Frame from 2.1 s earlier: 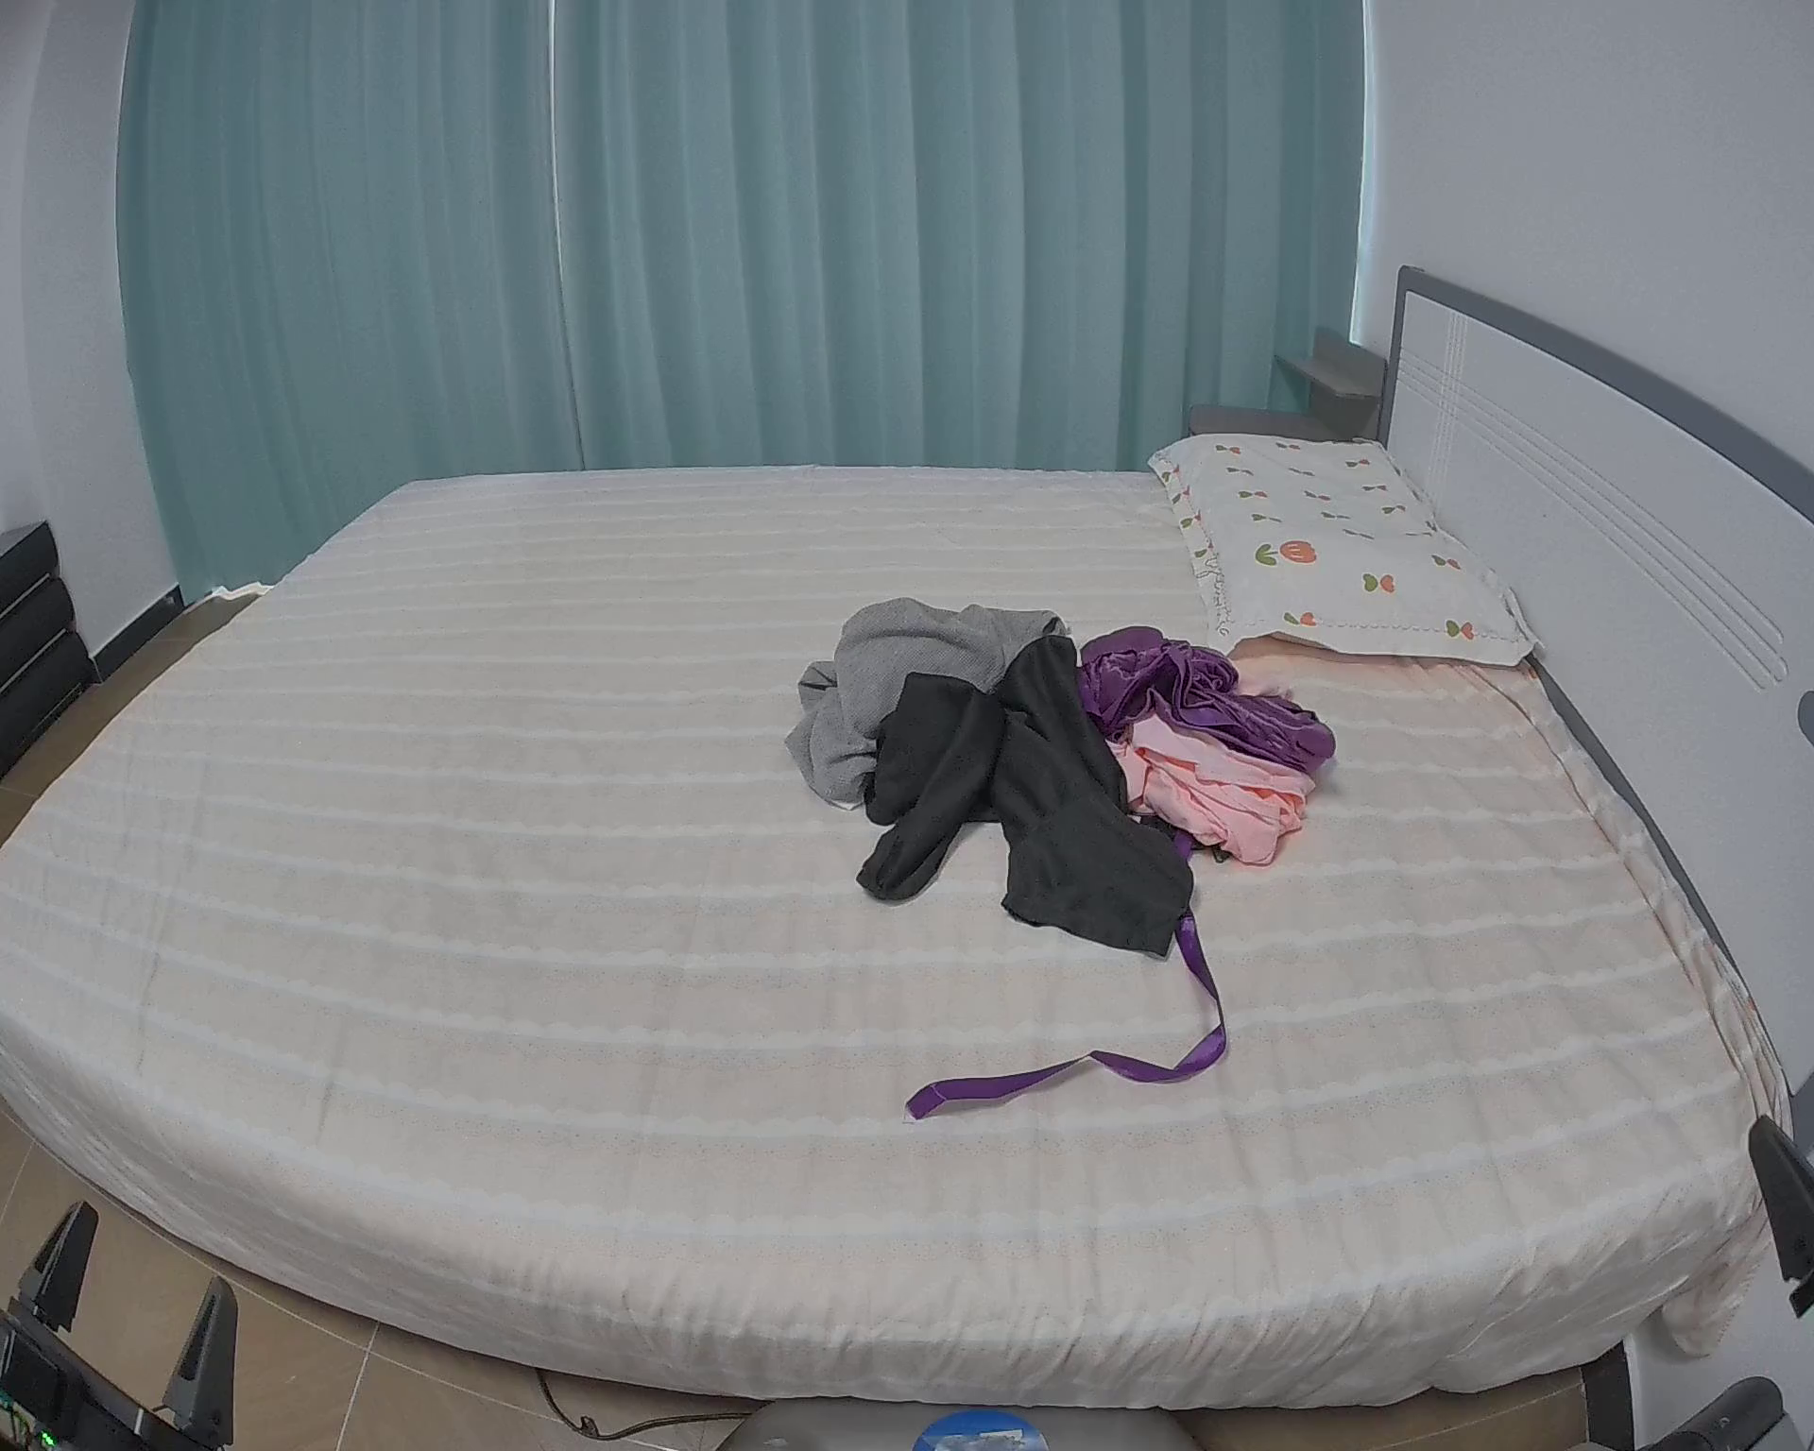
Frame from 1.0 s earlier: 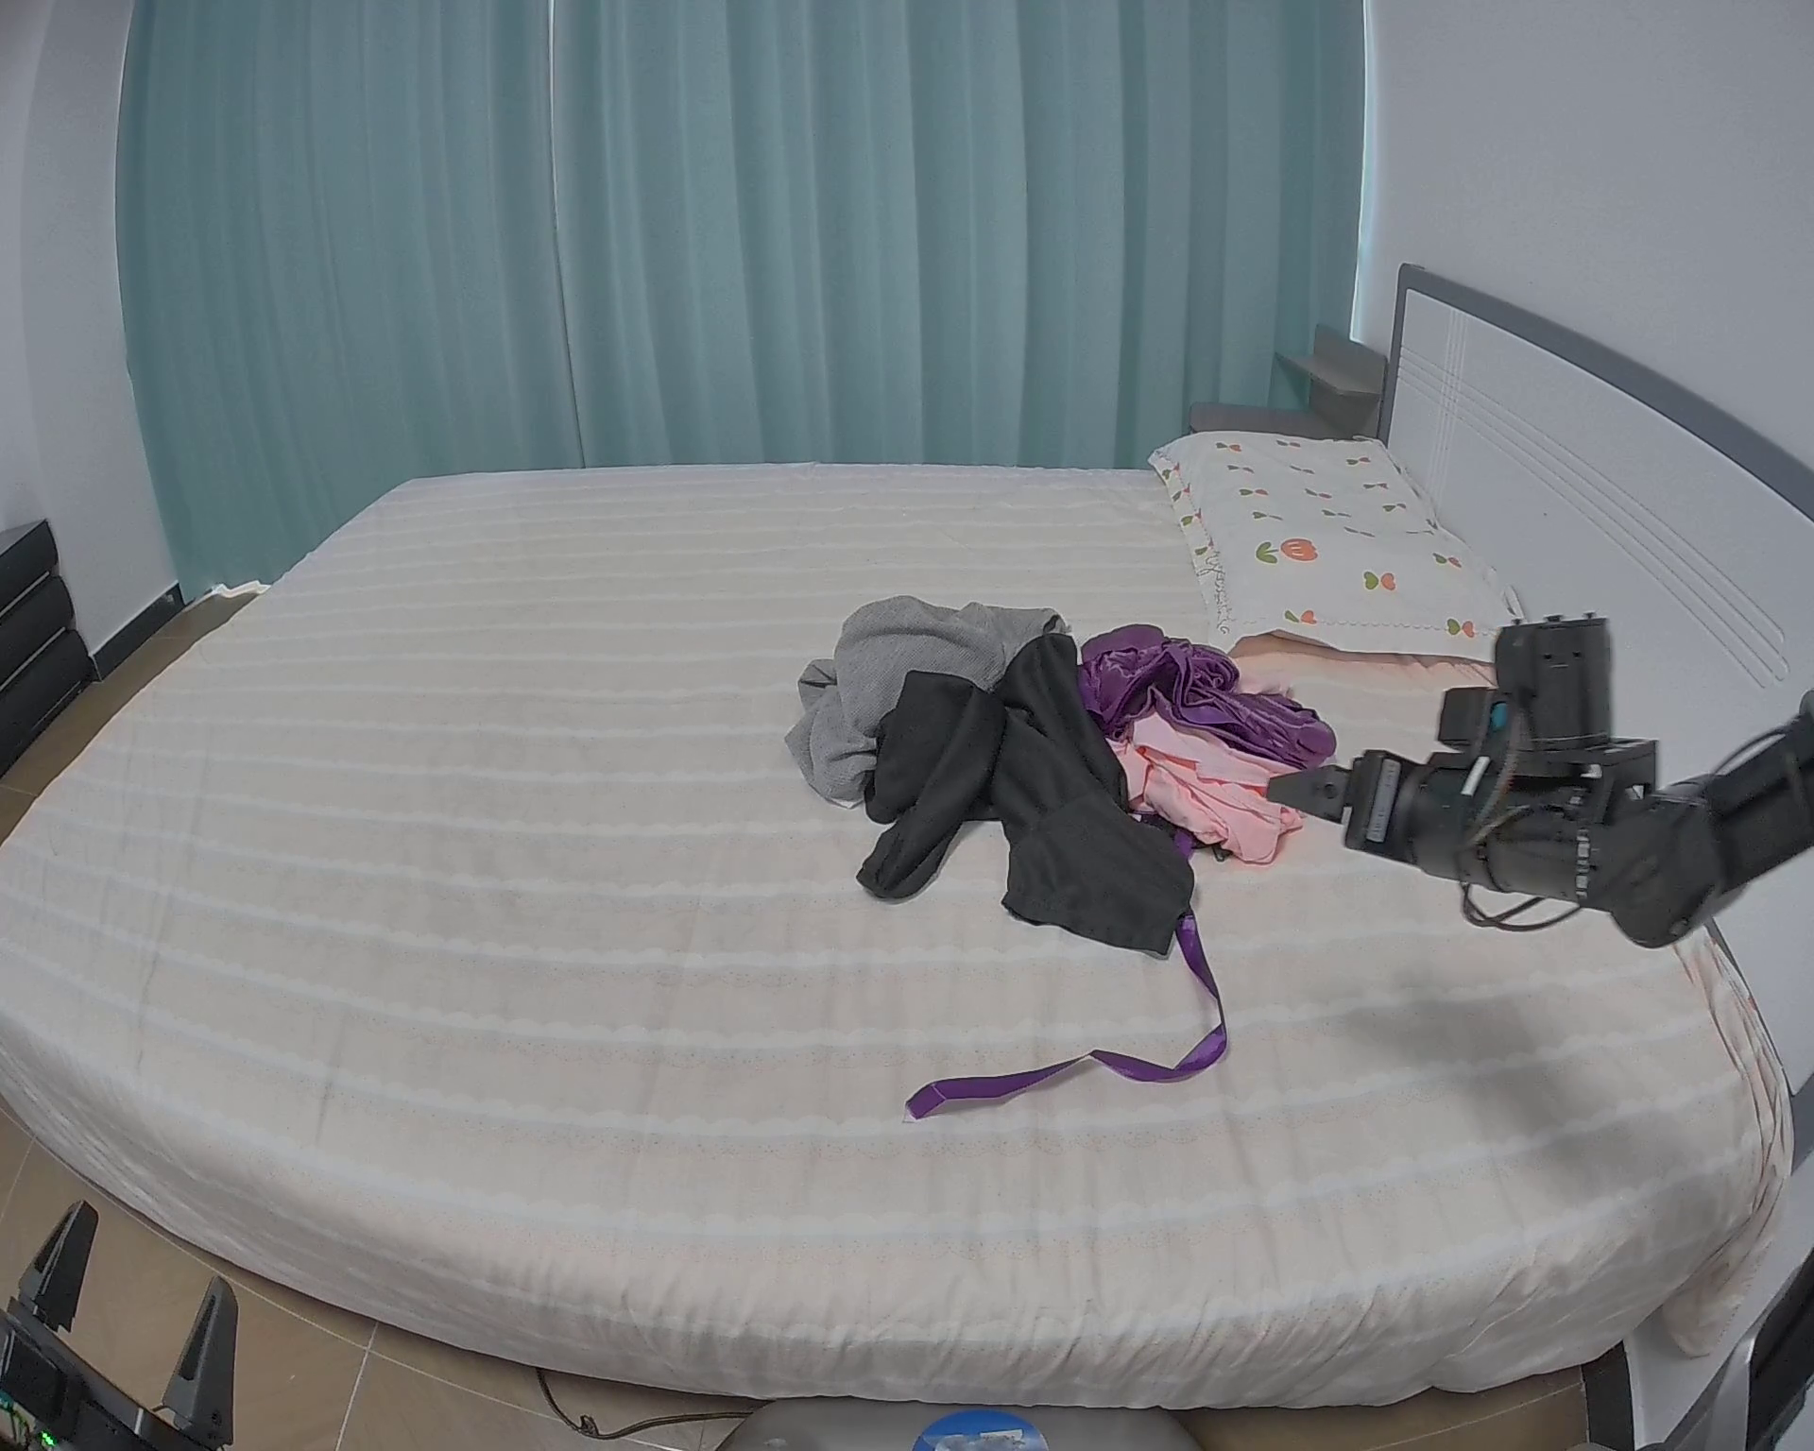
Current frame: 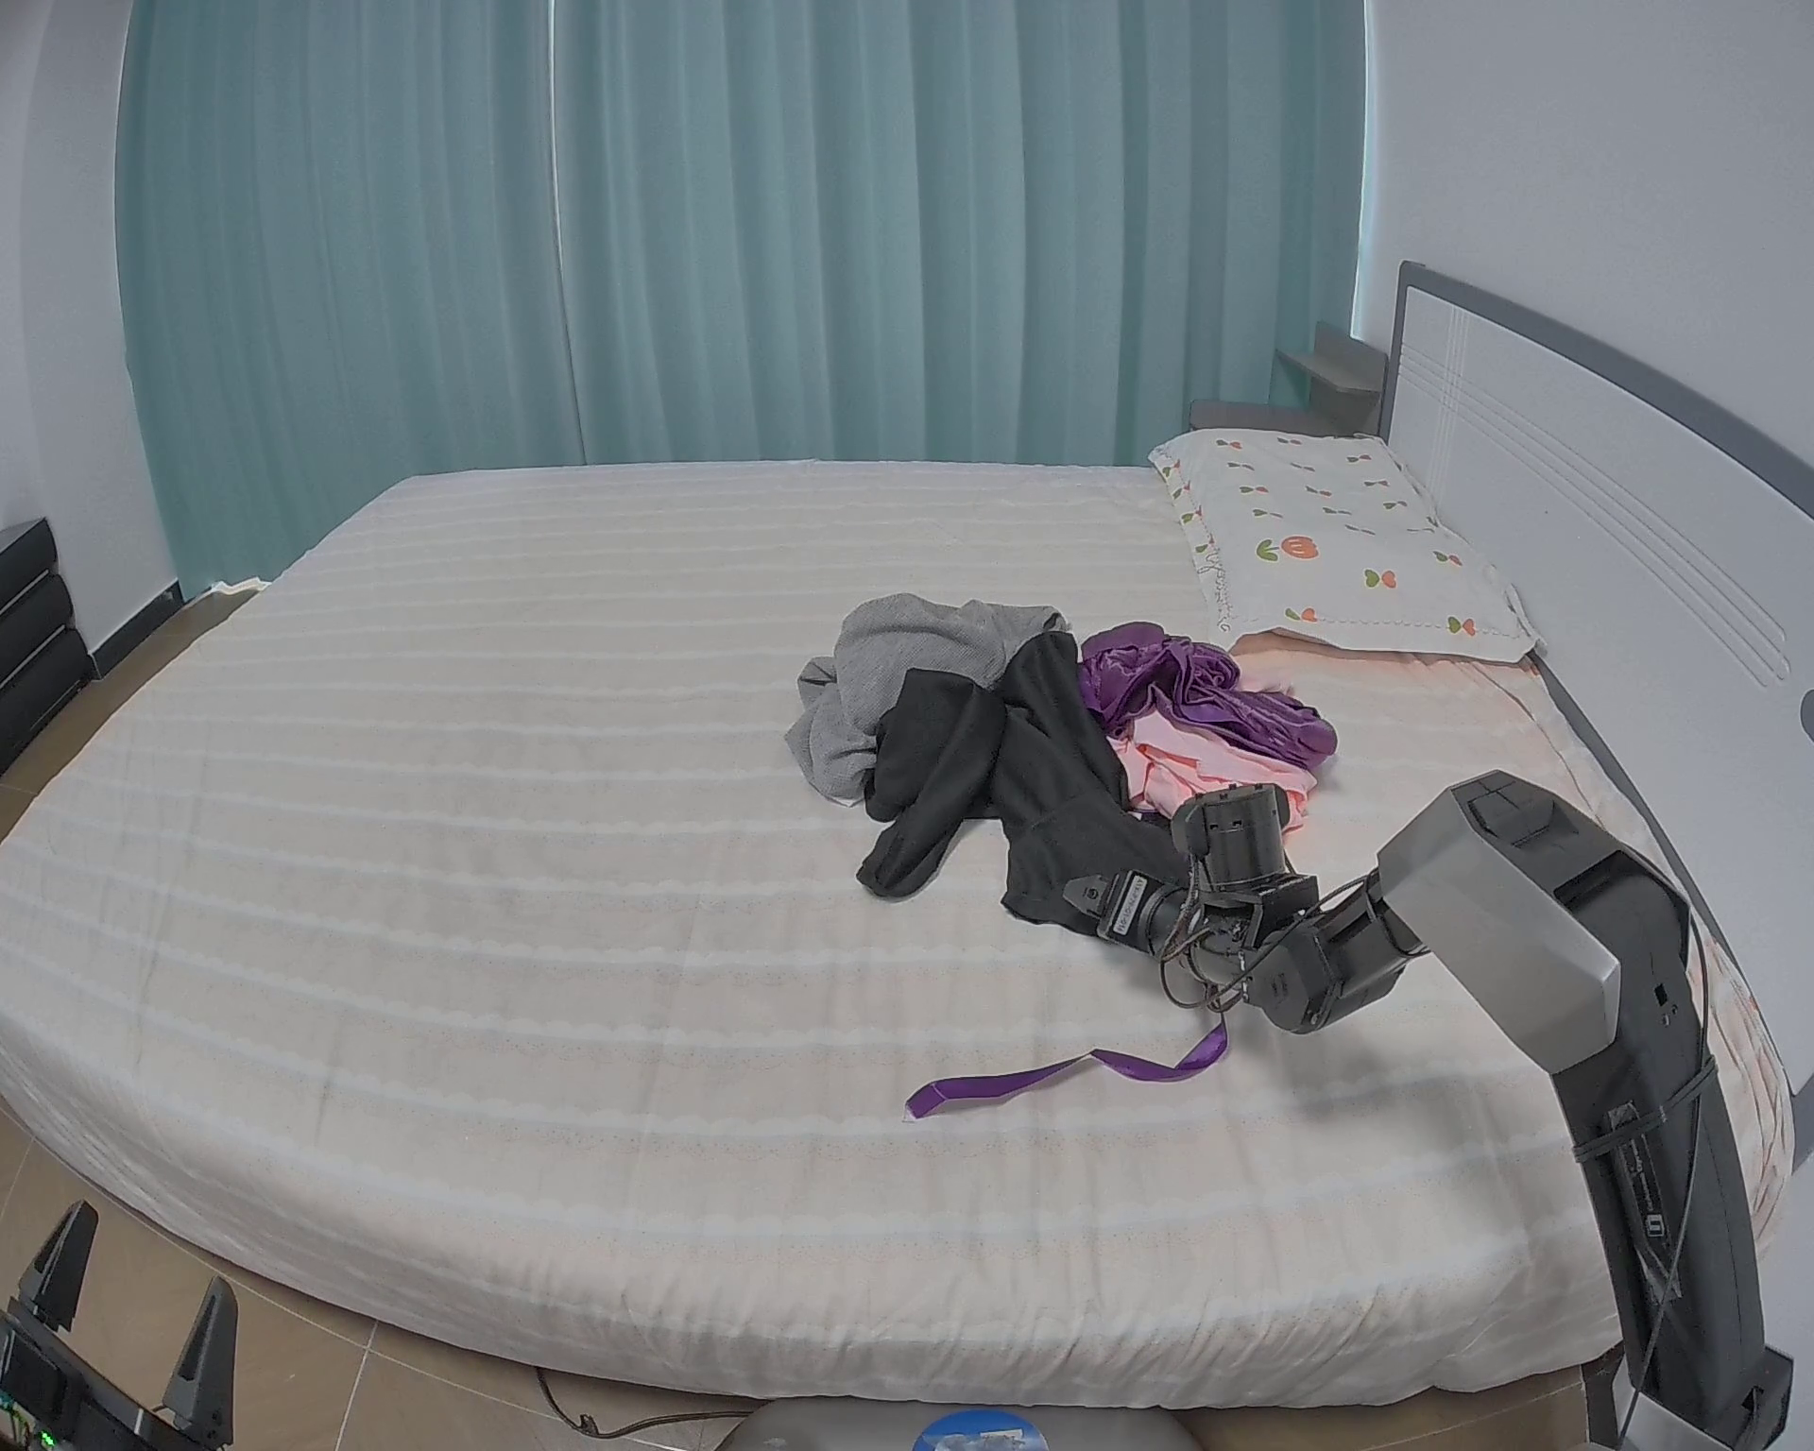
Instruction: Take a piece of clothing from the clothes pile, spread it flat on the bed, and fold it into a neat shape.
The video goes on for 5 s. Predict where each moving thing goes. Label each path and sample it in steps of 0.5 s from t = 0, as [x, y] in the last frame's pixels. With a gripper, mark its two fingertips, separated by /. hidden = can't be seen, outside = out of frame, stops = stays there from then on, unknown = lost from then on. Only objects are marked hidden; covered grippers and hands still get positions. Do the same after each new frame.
black T-shirt: [1026, 794] [1026, 794] [1027, 801] [1029, 809] [1052, 848] [1118, 878] [1133, 884] [1137, 880] [1141, 861] [1151, 845] [1160, 841]
robot's left gripper: [94, 1210]/[224, 1284] [94, 1210]/[224, 1284] [94, 1210]/[224, 1284] [94, 1209]/[224, 1284] [94, 1210]/[224, 1284] [112, 1213]/[244, 1297] [21, 1085]/[128, 1191] [194, 1064]/[321, 1149] [449, 1026]/[590, 1080] [756, 955]/[899, 982] [871, 925]/[1000, 940]
robot's right gripper: [1075, 893]/[1170, 932] [1098, 916]/[1127, 927] [1102, 930]/[1108, 934] [1134, 955]/[1140, 959] [1190, 786]/[1195, 791] [1269, 581]/[1273, 590] [1281, 570]/[1284, 578] [1289, 578]/[1293, 586] [1290, 529]/[1294, 538] [1297, 474]/[1300, 483] [1292, 458]/[1296, 468]

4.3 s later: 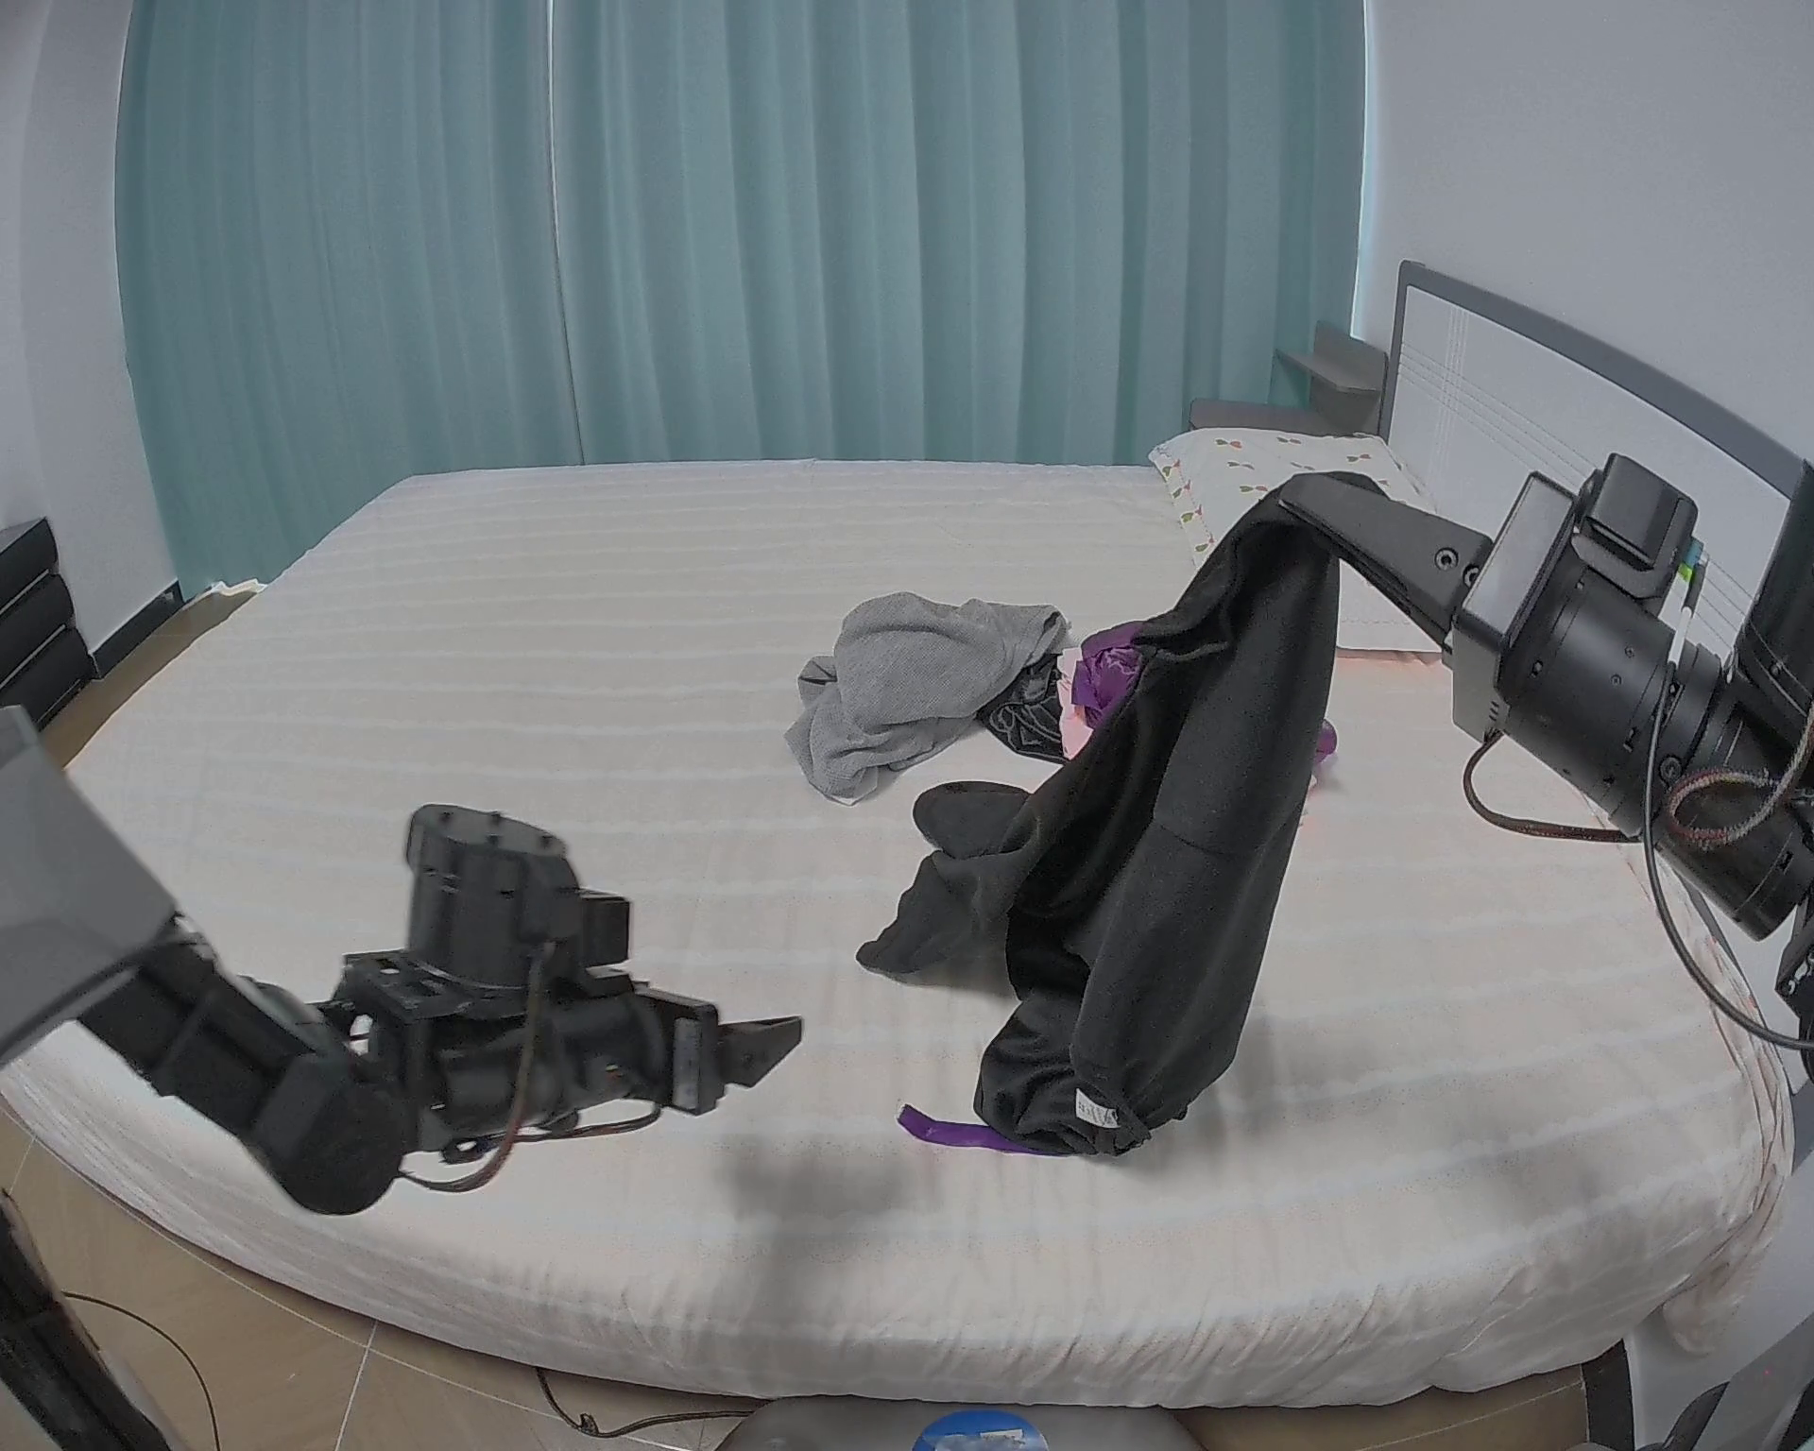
black T-shirt: [1148, 847] [1156, 843] [1165, 838] [1151, 881] [1113, 846] [1060, 924] [1026, 955] [998, 966] [981, 972] [1015, 958] [1074, 953]
robot's left gripper: [640, 994]/[786, 1029] [846, 924]/[980, 944] [890, 912]/[951, 913] [844, 913]/[852, 912] [740, 766]/[749, 763] [711, 751]/[720, 746] [781, 946]/[790, 941] [769, 977]/[777, 973] [762, 956]/[769, 950] [742, 926]/[749, 920] [734, 906]/[741, 899]
robot's right gripper: [1296, 494]/[1299, 503] [1297, 457]/[1300, 466] [1304, 459]/[1308, 468] [1332, 505]/[1336, 513] [1298, 458]/[1302, 465] [1293, 564]/[1298, 571] [1203, 809]/[1208, 816] [1192, 846]/[1197, 852] [1192, 855]/[1198, 860] [1195, 851]/[1200, 857] [1210, 832]/[1216, 837]

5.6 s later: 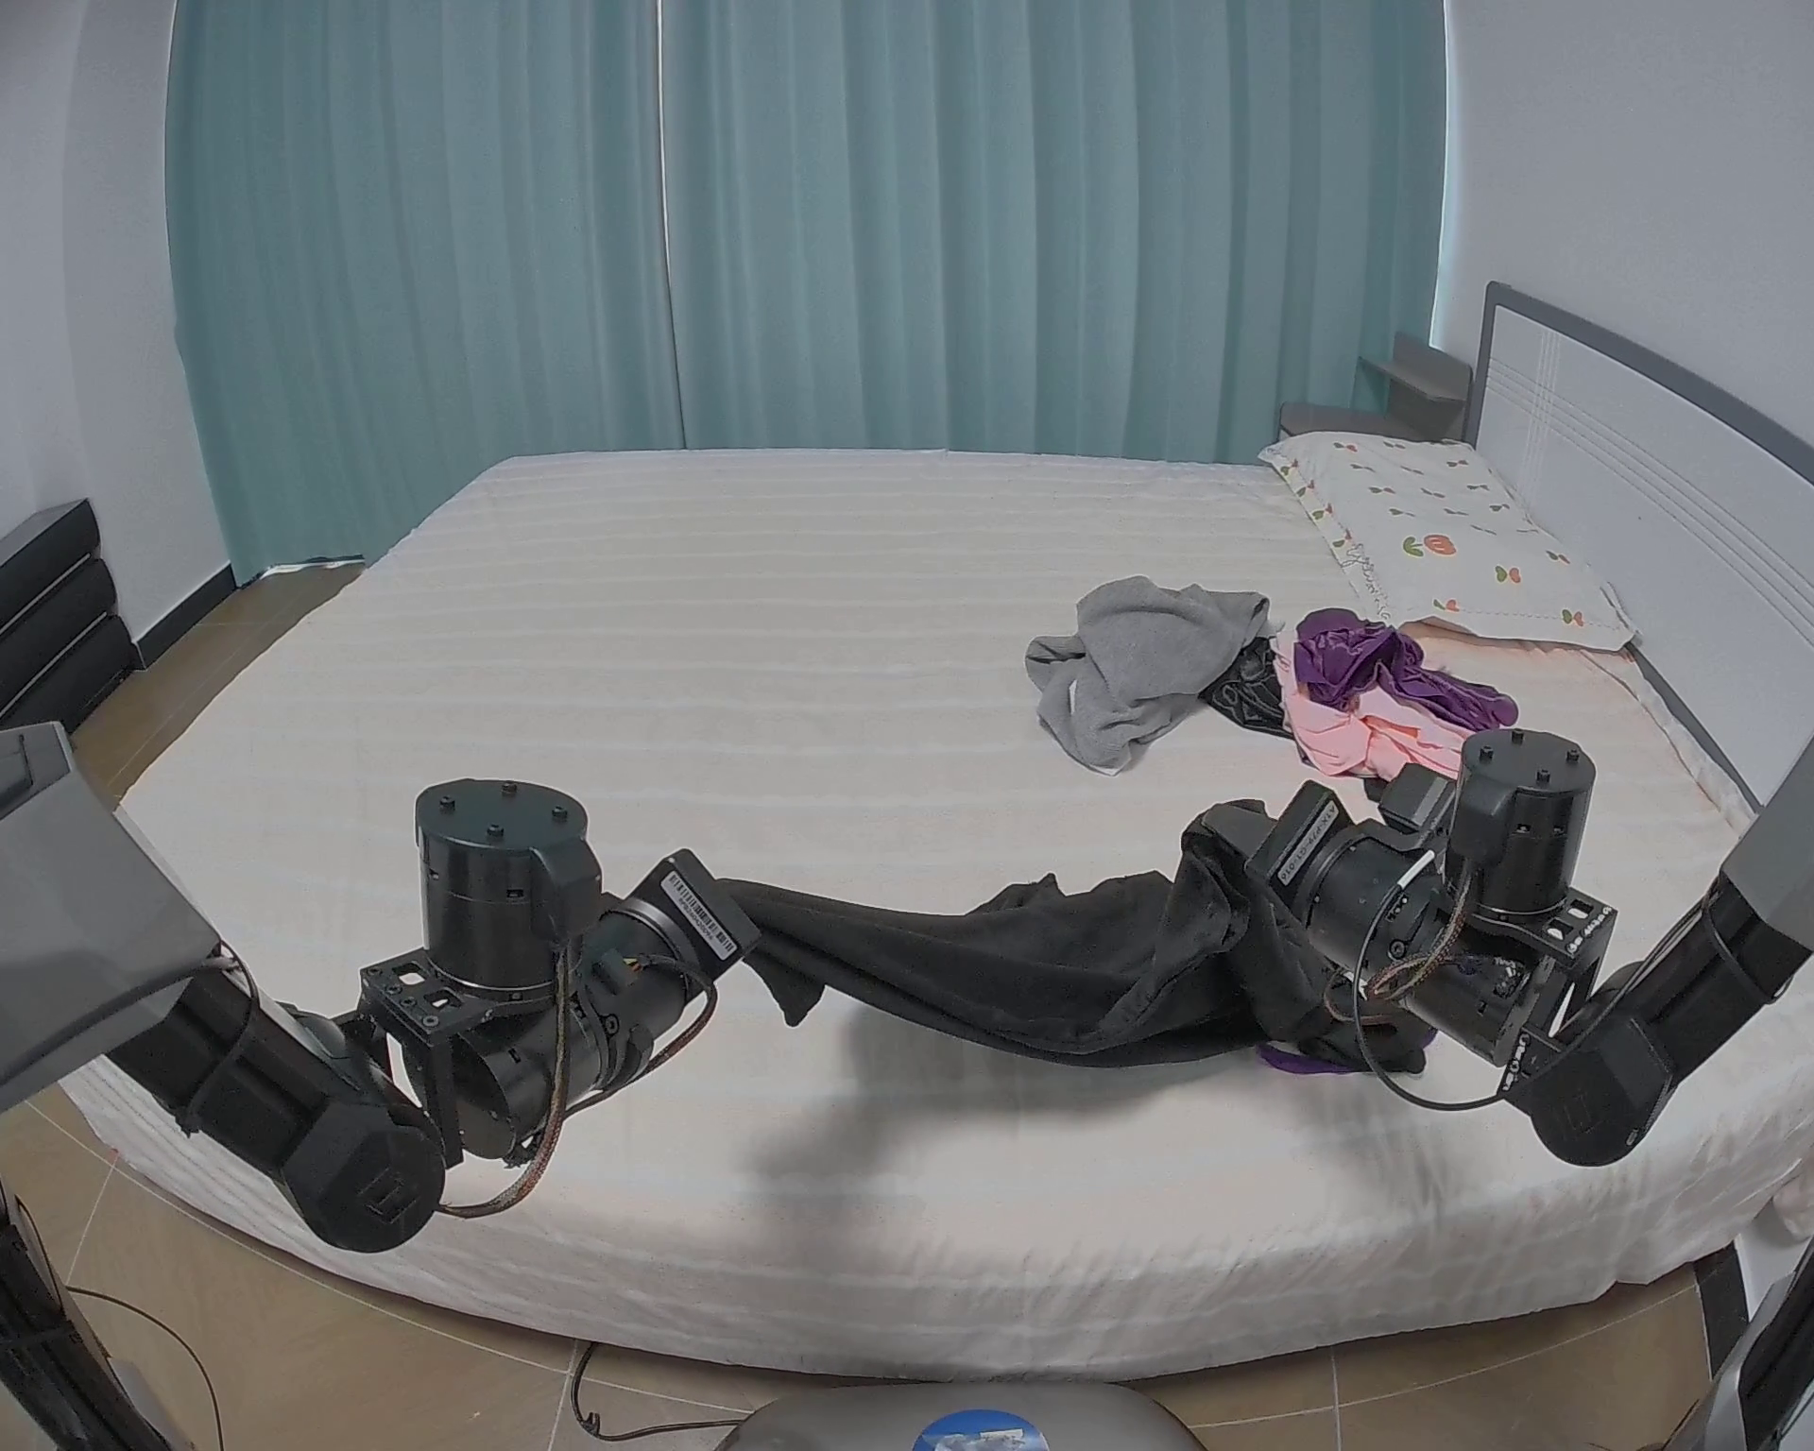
black T-shirt: [1091, 964] [1100, 983] [1093, 992] [1087, 1001] [1103, 972] [1152, 887] [1071, 826] [1054, 887] [1046, 979] [1026, 1039] [1017, 1068]
robot's left gripper: [733, 906]/[740, 899] [731, 911]/[739, 905] [729, 920]/[736, 914] [725, 955]/[732, 949] [708, 988]/[716, 982] [619, 861]/[629, 856] [603, 548]/[613, 538] [706, 594]/[715, 587] [749, 736]/[757, 731] [738, 852]/[790, 807] [643, 950]/[730, 870]
robot's right gripper: [1214, 821]/[1219, 826] [1215, 819]/[1220, 825] [1210, 819]/[1215, 824] [1236, 847]/[1241, 853] [1357, 827]/[1360, 834] [1645, 531]/[1645, 541] [1593, 283]/[1595, 294] [1401, 329]/[1406, 336] [1274, 504]/[1280, 509] [1191, 668]/[1256, 708] [1247, 801]/[1324, 852]

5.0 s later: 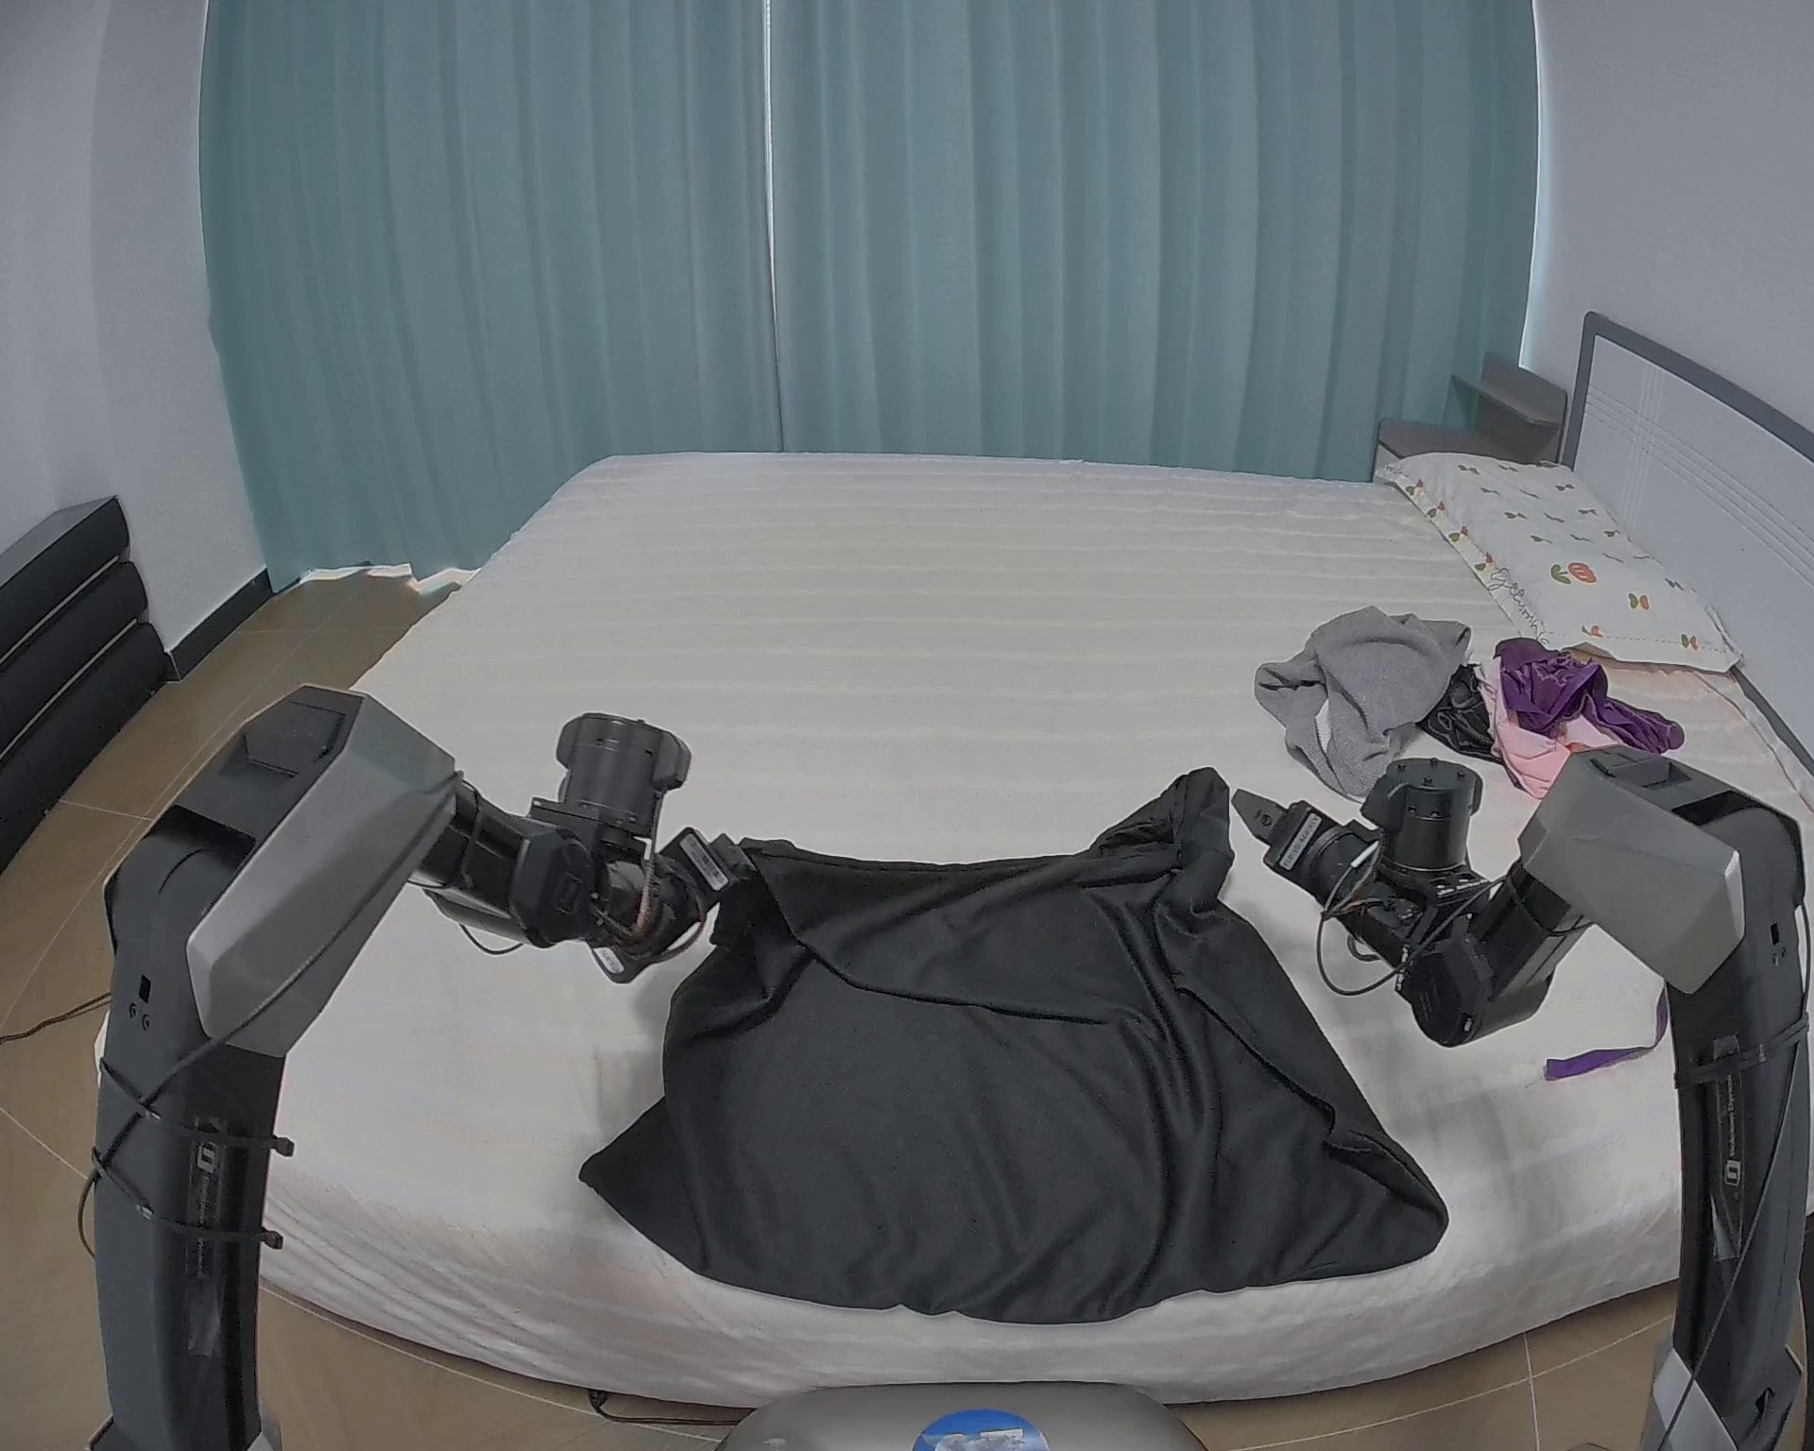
black T-shirt: [1017, 1068] [1017, 1068] [1017, 1082] [1017, 1108] [1019, 1129] [1026, 1119] [1026, 1119] [1026, 1119] [1029, 1119] [1042, 1111] [1043, 1111]
robot's left gripper: [652, 953]/[740, 875] [612, 939]/[686, 843] [624, 990]/[696, 882] [648, 1009]/[721, 899] [644, 1025]/[718, 917] stops
robot's right gripper: [1243, 800]/[1321, 850] [1235, 871]/[1312, 924] [1182, 915]/[1270, 958] [1153, 928]/[1256, 952] [1209, 961]/[1220, 962] [1303, 837]/[1308, 839] [1255, 836]/[1339, 878] [1237, 935]/[1330, 943] [1324, 939]/[1329, 939] [1407, 908]/[1426, 913] [1374, 872]/[1442, 928]

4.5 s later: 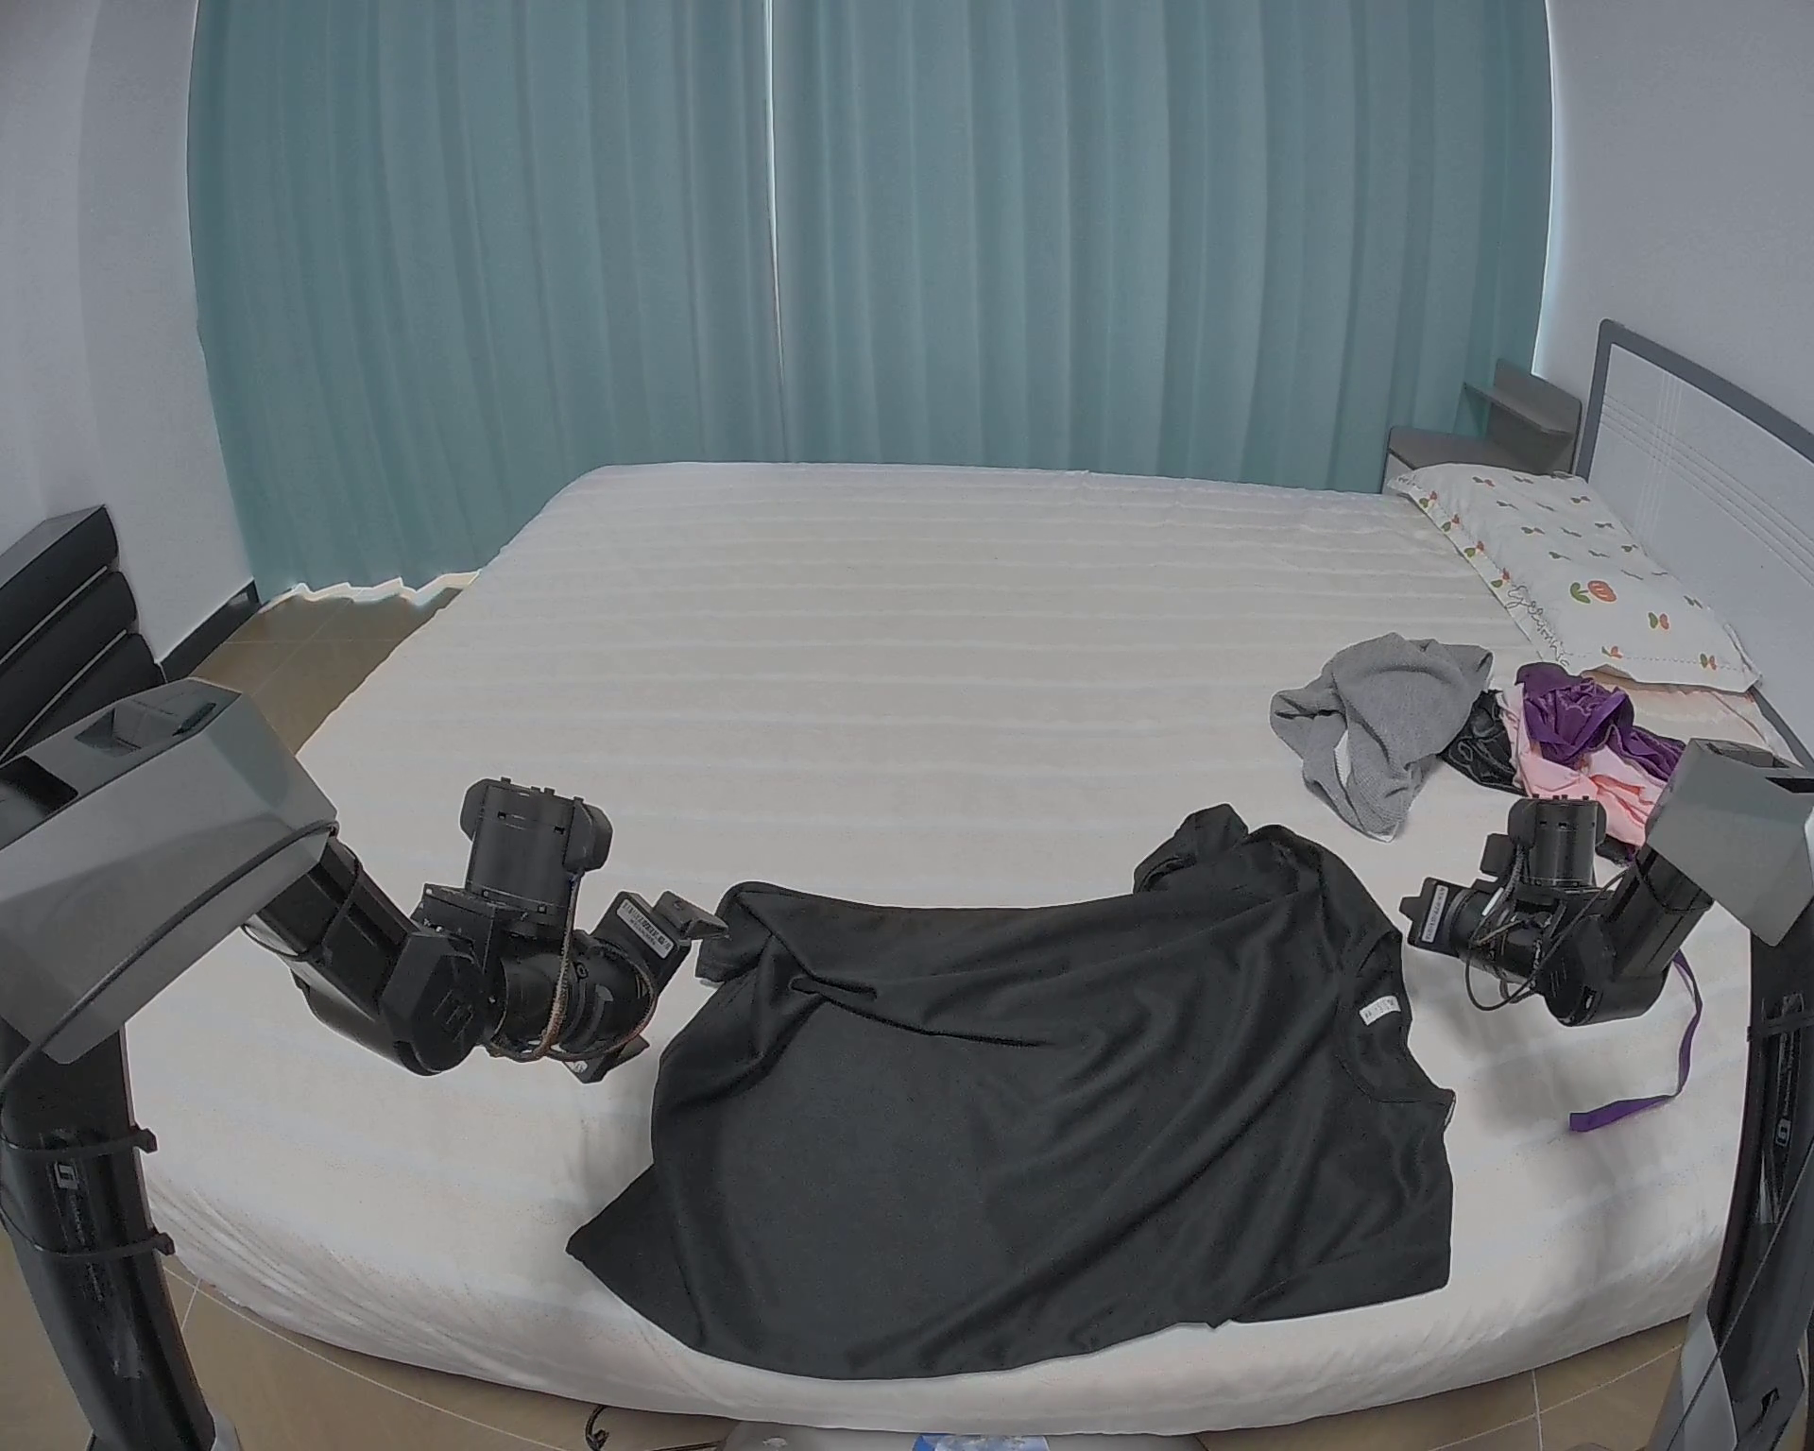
black T-shirt: [1043, 1111] [1043, 1111] [1043, 1111] [1043, 1111] [1026, 1097] [1002, 1078] [1006, 1082] [1006, 1083] [1009, 1083] [1018, 1010] [1020, 1019]
robot's left gripper: [644, 1041]/[719, 935] [650, 1025]/[725, 920] [671, 973]/[761, 894] [695, 957]/[728, 932] [671, 857]/[676, 853] [622, 776]/[626, 772] [636, 800]/[641, 796] [644, 817]/[649, 813] [645, 827]/[650, 824] [630, 767]/[635, 764] [638, 794]/[662, 775]
robot's right gripper: [1406, 908]/[1432, 914] [1373, 871]/[1441, 929] [1369, 861]/[1421, 939] [1369, 877]/[1417, 961] [1370, 880]/[1418, 965] [1368, 881]/[1416, 964] [1307, 850]/[1371, 920] [1239, 825]/[1315, 873] [1272, 861]/[1278, 865] [1359, 739]/[1363, 742] [1342, 781]/[1361, 797]

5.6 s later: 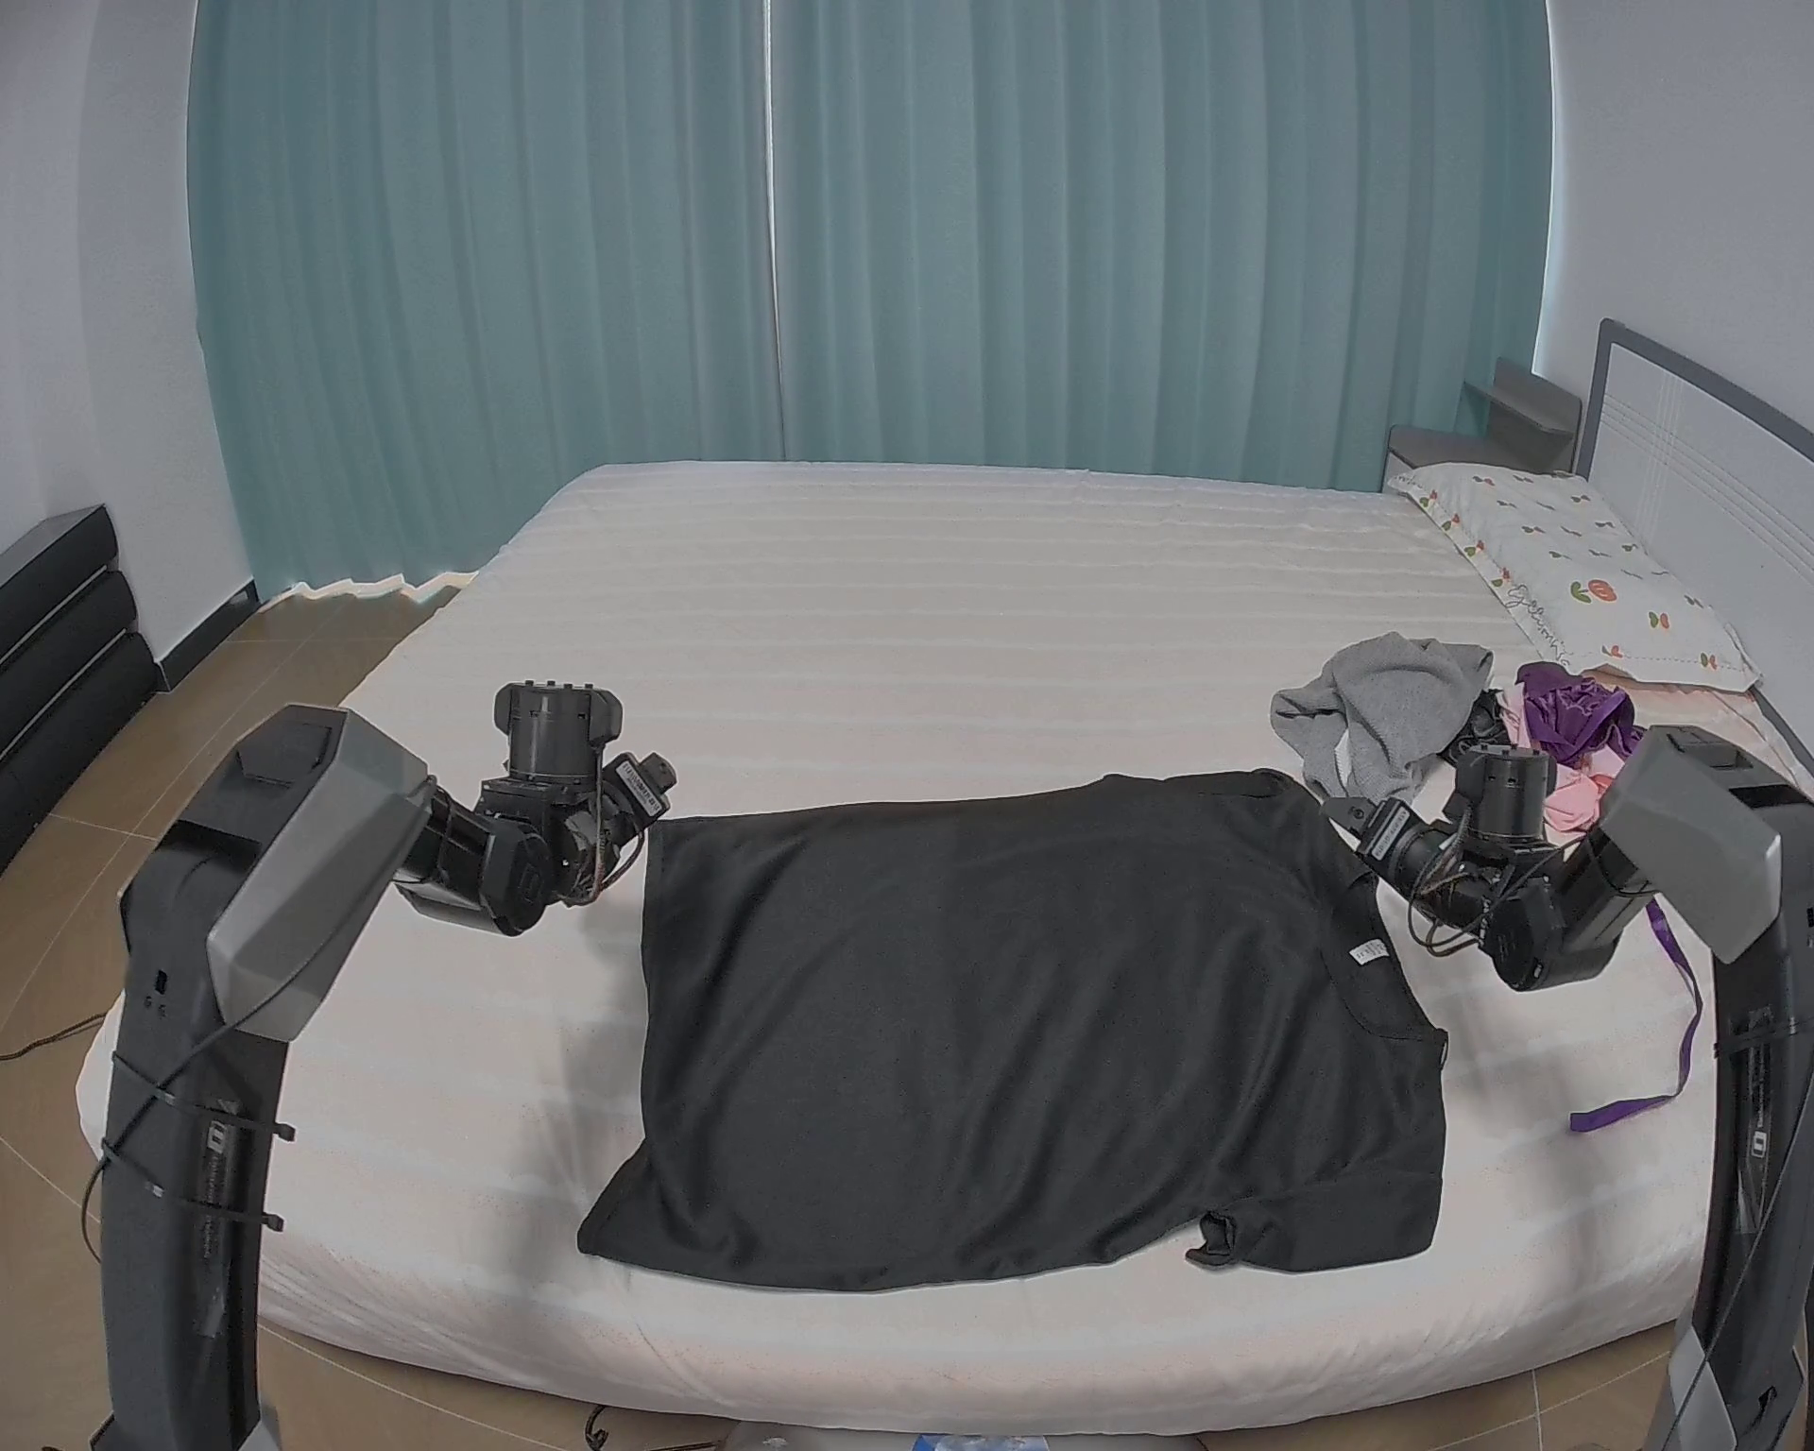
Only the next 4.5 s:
black T-shirt: [1020, 1029] [1020, 1029] [1020, 1012] [1015, 981] [1009, 946] [977, 956] stops
robot's left gripper: [575, 846]/[662, 777] [545, 975]/[635, 885] [585, 1126]/[679, 1028] [601, 1169]/[688, 1066] [608, 1158]/[689, 1051] [571, 1168]/[656, 1071] [547, 1142]/[607, 1068] [530, 1142]/[535, 1138] [513, 1140]/[519, 1136] [510, 1121]/[515, 1117]
robot's right gripper: [1329, 812]/[1396, 873] [1371, 933]/[1437, 1000] [1404, 1011]/[1454, 1087] [1384, 1075]/[1436, 1149] [1372, 1084]/[1426, 1156] [1371, 1086]/[1426, 1158] [1366, 1090]/[1422, 1160] [1354, 1099]/[1412, 1167] [1324, 1089]/[1390, 1148] [1331, 1084]/[1336, 1087]

